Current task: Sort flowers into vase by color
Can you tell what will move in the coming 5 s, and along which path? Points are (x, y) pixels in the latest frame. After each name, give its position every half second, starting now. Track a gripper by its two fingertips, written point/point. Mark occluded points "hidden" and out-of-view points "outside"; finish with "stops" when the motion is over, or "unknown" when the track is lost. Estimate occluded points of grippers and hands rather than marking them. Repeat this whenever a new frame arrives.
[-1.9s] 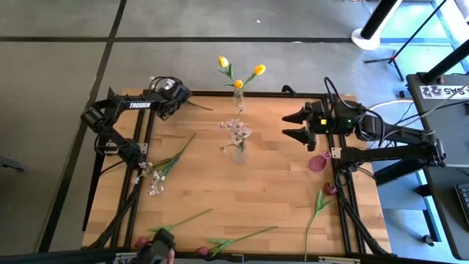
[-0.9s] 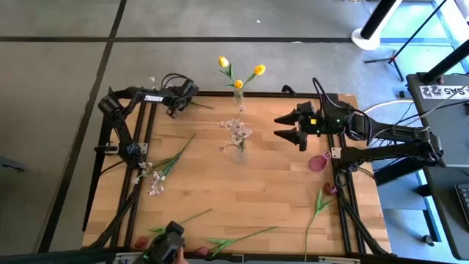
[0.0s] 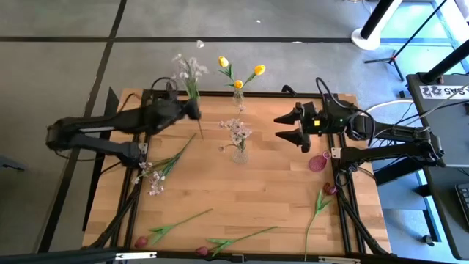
white blossom bunch: (191, 84) (200, 100) (217, 114) (224, 116) (242, 116) (264, 115) (285, 115) (292, 116) (296, 121) (291, 132) (287, 137)
robot's left gripper: (196, 99)/(196, 99) (198, 121)/(198, 121) (224, 130)/(224, 130) (225, 131)/(225, 132) (224, 136)/(224, 140) (192, 138)/(192, 146) (204, 140)/(206, 146) (218, 146)/(222, 152) (225, 151)/(227, 156) (230, 154)/(230, 157) (233, 157)/(233, 157)
robot's right gripper: (276, 133)/(274, 121) (261, 122)/(258, 110) (230, 124)/(228, 111) (221, 132)/(219, 121) (218, 123)/(218, 122) (240, 120)/(240, 119) (272, 123)/(272, 123) (283, 120)/(283, 120) (280, 128)/(280, 128) (275, 135)/(274, 135) (269, 140)/(269, 140)

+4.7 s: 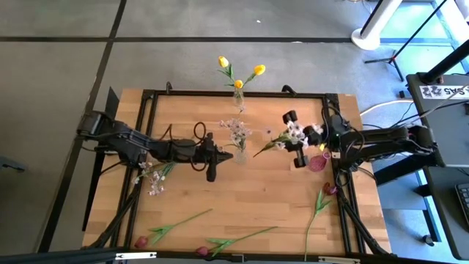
white blossom bunch: (289, 138) (285, 136) (285, 134) (282, 134) (274, 130) (264, 122) (256, 124) (245, 134) (243, 144) (247, 147) (248, 147)
robot's left gripper: (233, 156)/(233, 156) (233, 155)/(233, 155) (232, 156)/(233, 159) (222, 160)/(223, 167) (225, 156)/(227, 166) (230, 156)/(232, 165) (230, 150)/(233, 159) (230, 144)/(234, 154) (220, 155)/(222, 165) (185, 160)/(190, 167) (182, 169)/(187, 176)
robot's right gripper: (272, 141)/(272, 140) (269, 138)/(269, 138) (269, 137)/(269, 137) (265, 139)/(265, 139) (259, 139)/(259, 139) (254, 123)/(254, 123) (250, 126)/(250, 126) (240, 137)/(240, 137) (239, 144)/(239, 142) (247, 145)/(248, 131) (252, 143)/(253, 128)

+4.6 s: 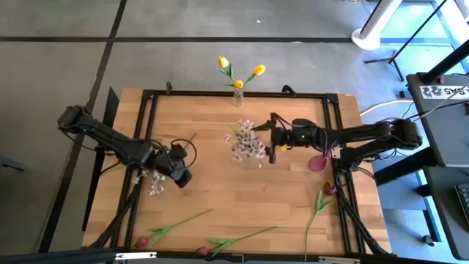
white blossom bunch: (163, 168) (163, 168) (163, 168) (163, 168) (166, 163) (166, 161) (182, 161) (199, 160) (204, 155) (196, 137) (193, 133)
robot's left gripper: (183, 164)/(188, 171) (182, 168)/(187, 175) (176, 165)/(182, 171) (174, 162)/(181, 167) (179, 156)/(186, 161) (177, 142)/(185, 146) (215, 161)/(220, 167) (199, 173)/(207, 174) (201, 164)/(208, 163) (190, 138)/(198, 136) (187, 137)/(195, 133)
robot's right gripper: (248, 145)/(249, 130) (253, 143)/(254, 127) (257, 139)/(258, 124) (269, 131)/(272, 115) (269, 133)/(271, 117) (268, 132)/(271, 116) (268, 136)/(270, 121) (268, 136)/(270, 121) (268, 137)/(270, 122) (269, 141)/(270, 126) (269, 142)/(270, 127)

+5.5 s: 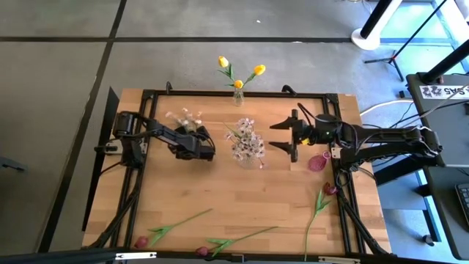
white blossom bunch: (191, 130) (196, 135) (185, 193) (208, 224) (232, 228) (242, 223) (245, 208) (260, 189) (284, 158) (298, 134) (287, 127)
robot's left gripper: (188, 133)/(190, 132) (195, 138)/(195, 138) (180, 195)/(180, 195) (206, 233)/(206, 233) (229, 228)/(229, 228) (238, 215)/(238, 215) (242, 201)/(241, 204) (216, 198)/(215, 210) (223, 187)/(224, 195) (236, 167)/(238, 172) (245, 155)/(246, 159)
robot's right gripper: (269, 142)/(270, 127) (276, 186)/(271, 171) (273, 225)/(267, 209) (253, 237)/(249, 219) (237, 233)/(235, 213) (230, 226)/(228, 208) (225, 205)/(225, 202) (241, 185)/(241, 184) (264, 168)/(264, 168) (280, 134)/(280, 134) (265, 131)/(265, 131)

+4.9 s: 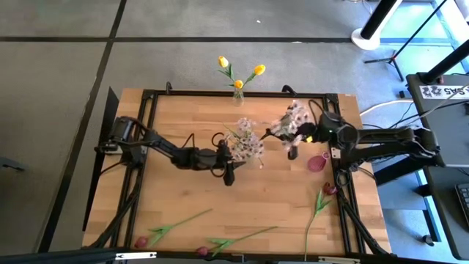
white blossom bunch: (247, 147) (244, 139) (245, 136) (244, 136) (249, 135) (251, 130) (254, 124) stops
white blossom bunch: (288, 127) (281, 128) (274, 134) (269, 131) (265, 131) (264, 126) (264, 121) stops
white blossom bunch: (244, 136) (248, 132) (249, 130) (249, 130) (253, 128) (255, 124) (256, 119) stops
clear glass vase: (247, 158) (247, 155) (245, 151) (245, 150) (247, 149) (249, 147) (251, 144) stops
robot's left gripper: (245, 158)/(246, 162) (246, 150)/(247, 154) (246, 143)/(248, 147) (247, 143)/(248, 147) (247, 143)/(248, 147) (246, 141)/(247, 145) (243, 143)/(244, 148) (244, 139)/(245, 144) (243, 143)/(245, 148) (242, 162)/(243, 167) (233, 195)/(233, 200)
robot's right gripper: (267, 130)/(267, 130) (264, 132)/(264, 132) (256, 140)/(256, 140) (253, 136)/(253, 136) (252, 142)/(252, 139) (253, 148)/(254, 134) (258, 144)/(260, 129) (258, 144)/(259, 128) (272, 154)/(272, 138) (278, 199)/(278, 185) (295, 235)/(300, 232)

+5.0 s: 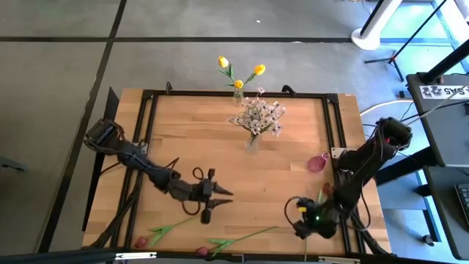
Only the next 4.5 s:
dark red tulip: (317, 213) (317, 213) (318, 212) (298, 183) (320, 134) (337, 113) (339, 114) (334, 127) (326, 143) (319, 160)
robot's left gripper: (233, 195)/(233, 200) (226, 210)/(225, 215) (219, 216)/(218, 221) (223, 208)/(222, 214) (228, 197)/(228, 202) (230, 191)/(231, 196) (235, 177)/(235, 182) (234, 177)/(235, 182) (231, 194)/(231, 200) (230, 196)/(230, 200)
robot's right gripper: (295, 235)/(300, 232) (316, 211)/(323, 210) (313, 206)/(322, 205) (284, 191)/(284, 191) (315, 131)/(315, 131) (333, 117)/(333, 117) (337, 119)/(337, 119) (332, 127)/(332, 127) (335, 157)/(332, 149) (341, 179)/(338, 167)

